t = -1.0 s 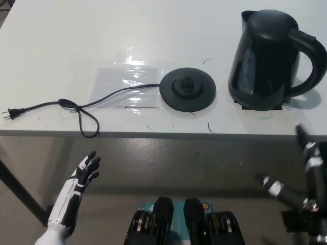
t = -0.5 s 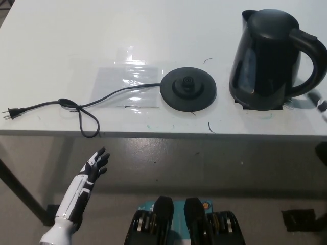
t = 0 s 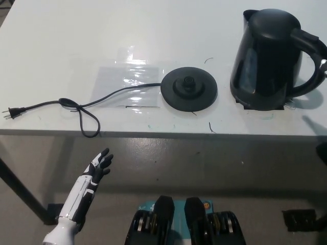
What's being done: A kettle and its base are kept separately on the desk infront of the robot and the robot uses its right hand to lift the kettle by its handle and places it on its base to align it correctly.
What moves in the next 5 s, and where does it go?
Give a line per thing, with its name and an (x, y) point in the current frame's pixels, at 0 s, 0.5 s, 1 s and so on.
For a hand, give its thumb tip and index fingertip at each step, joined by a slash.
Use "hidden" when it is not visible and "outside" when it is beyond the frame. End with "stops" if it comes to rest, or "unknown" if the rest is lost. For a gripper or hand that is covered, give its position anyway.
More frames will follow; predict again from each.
black electric kettle: (271, 61) (271, 61) (271, 61) (271, 61) (294, 60) (297, 65) (288, 50) (259, 33) (231, 28) (210, 29) (194, 36)
left robot hand: (100, 168)/(108, 149) (104, 166)/(112, 148) (104, 166)/(113, 147) (105, 164)/(113, 145) (104, 163)/(113, 144) (102, 161)/(110, 142) (102, 160)/(110, 141) (102, 159)/(110, 140) (102, 159)/(110, 140) (104, 160)/(112, 141) (105, 160)/(113, 141)
right robot hand: (314, 55)/(326, 26) (296, 61)/(326, 28) (289, 80)/(326, 43) (301, 67)/(324, 45) (323, 60)/(326, 38) (326, 59)/(326, 39) (323, 39)/(324, 22) (299, 10)/(308, 0) (269, 3)/(281, 0) (243, 2)/(257, 0) (220, 10)/(234, 0)

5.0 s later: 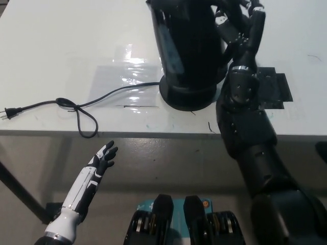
black electric kettle: (194, 36) (185, 42) (193, 48) (198, 53) (199, 55) (190, 56) (189, 54) (192, 57) stops
right robot hand: (220, 10)/(234, 0) (210, 15)/(225, 4) (227, 37)/(239, 15) (235, 47)/(243, 27) (236, 51)/(243, 29) (225, 48)/(230, 24) (222, 42)/(228, 19) (223, 62)/(240, 36) (222, 54)/(253, 17) (252, 21)/(292, 2) (307, 66)/(322, 35)

